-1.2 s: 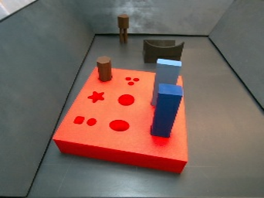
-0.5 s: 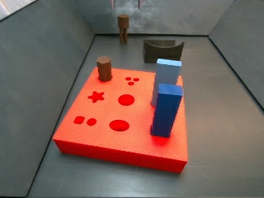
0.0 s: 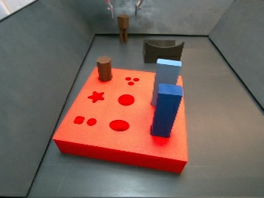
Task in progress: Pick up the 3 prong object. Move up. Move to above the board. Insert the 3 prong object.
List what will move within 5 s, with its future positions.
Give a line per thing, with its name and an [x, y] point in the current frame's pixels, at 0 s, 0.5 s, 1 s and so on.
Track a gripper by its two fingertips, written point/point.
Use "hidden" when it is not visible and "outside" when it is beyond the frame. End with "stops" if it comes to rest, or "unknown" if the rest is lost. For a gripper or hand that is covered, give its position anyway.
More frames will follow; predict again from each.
brown three-prong peg: [123, 28] [123, 28] [123, 28] [123, 28] [122, 21] [121, 10] [118, 1] hidden hidden hidden hidden
gripper: [136, 17]/[115, 18] [135, 25]/[114, 27] [128, 25]/[119, 26] [128, 25]/[119, 26] [128, 18]/[118, 19] [126, 9]/[117, 9] outside outside outside outside outside

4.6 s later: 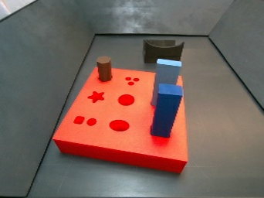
brown three-prong peg: hidden hidden hidden hidden [121, 1] [120, 4] [128, 15] [133, 34] [132, 50] [131, 58] [131, 61]
gripper: outside outside outside outside outside outside [142, 2]/outside [148, 34]/[131, 30] [142, 50]/[127, 46] [140, 58]/[127, 52] [141, 63]/[128, 58]

